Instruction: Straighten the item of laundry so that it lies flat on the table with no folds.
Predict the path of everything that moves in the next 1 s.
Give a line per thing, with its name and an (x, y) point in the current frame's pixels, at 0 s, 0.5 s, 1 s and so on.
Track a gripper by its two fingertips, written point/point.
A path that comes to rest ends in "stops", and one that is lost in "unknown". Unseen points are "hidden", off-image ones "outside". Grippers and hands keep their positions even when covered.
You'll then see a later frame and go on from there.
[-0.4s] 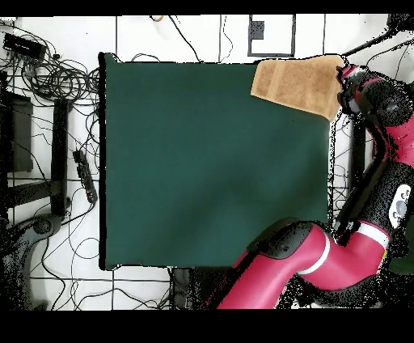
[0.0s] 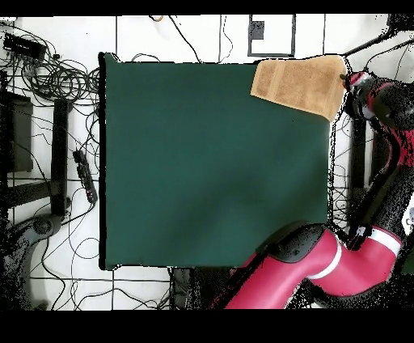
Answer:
gripper: (345, 73)/(352, 82) (360, 84)/(367, 93) (354, 96)/(360, 105)

